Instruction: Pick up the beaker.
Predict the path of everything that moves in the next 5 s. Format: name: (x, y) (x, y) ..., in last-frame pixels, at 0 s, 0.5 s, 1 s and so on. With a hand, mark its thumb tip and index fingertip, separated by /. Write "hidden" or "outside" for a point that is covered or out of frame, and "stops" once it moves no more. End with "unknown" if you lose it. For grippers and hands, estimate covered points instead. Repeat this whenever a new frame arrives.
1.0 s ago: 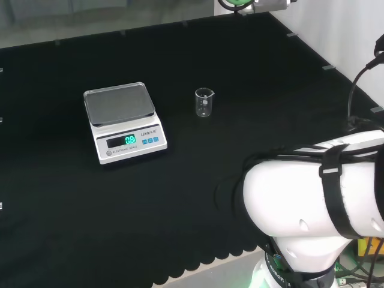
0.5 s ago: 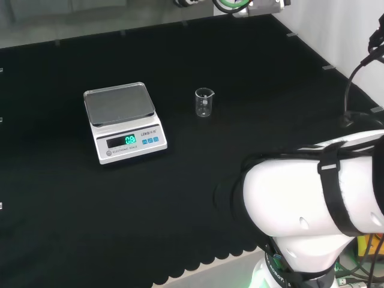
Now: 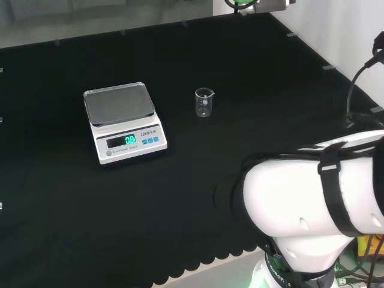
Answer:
white five-fingered robot hand: outside (192, 13)/(203, 0) (208, 30)/(217, 6) (210, 38)/(217, 7) (194, 57)/(199, 30) (187, 70)/(192, 46) (189, 85)/(194, 61) (185, 96)/(190, 74) (185, 103)/(191, 85) (193, 108)/(197, 91) (198, 111)/(200, 94)

